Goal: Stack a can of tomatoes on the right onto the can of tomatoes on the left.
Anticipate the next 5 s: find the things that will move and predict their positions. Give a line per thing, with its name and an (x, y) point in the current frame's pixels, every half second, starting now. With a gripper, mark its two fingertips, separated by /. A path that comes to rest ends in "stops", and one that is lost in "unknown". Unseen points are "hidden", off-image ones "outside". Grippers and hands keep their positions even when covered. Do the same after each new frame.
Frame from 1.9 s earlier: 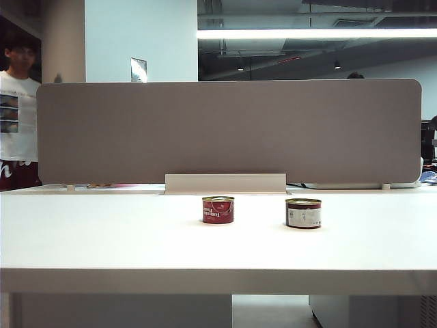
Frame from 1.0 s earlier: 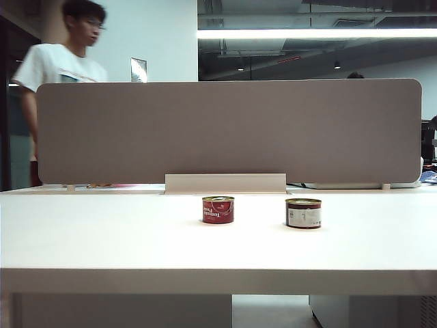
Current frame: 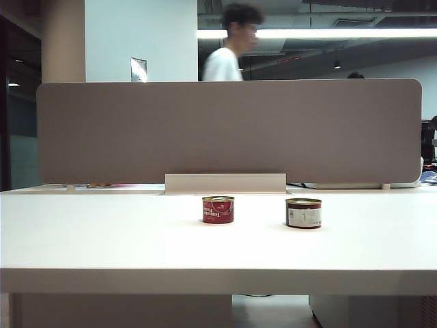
tomato can with white label: (303, 213) (303, 213) (303, 213) (303, 213) (303, 213) (303, 213) (306, 213) (310, 213) (315, 212) stops
robot's right gripper: outside outside (395, 116)/(428, 128) (331, 151)/(364, 160) (303, 161)/(343, 167) (287, 185)/(326, 190) (279, 205)/(318, 199) (275, 194)/(313, 188) (288, 205)/(326, 199) (289, 198)/(327, 192) (301, 198)/(339, 192)

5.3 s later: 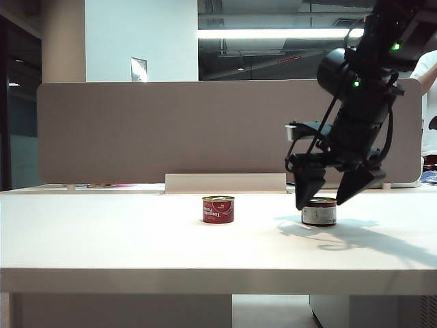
tomato can with white label: (319, 212) (319, 212) (319, 212) (318, 212) (307, 198) (287, 178) (245, 167) (227, 171) (221, 179) (219, 183) (218, 186)
robot's right gripper: (299, 210)/(337, 204) (298, 213)/(337, 207) (300, 213)/(336, 208) (305, 213)/(332, 209) (308, 210)/(331, 207) (279, 178)/(300, 177) (235, 158)/(256, 159) (219, 170)/(241, 170) (206, 171)/(227, 171) (208, 180)/(229, 179) (207, 186)/(228, 185)

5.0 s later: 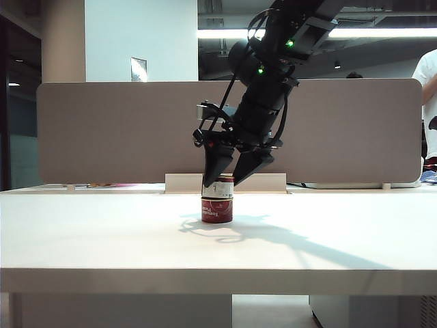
robot's right gripper: (207, 186)/(228, 185) (208, 186)/(229, 185) (204, 188)/(235, 185) (199, 158)/(233, 157) (259, 90)/(265, 90) (331, 69)/(332, 69) (380, 46)/(380, 46) outside outside outside outside

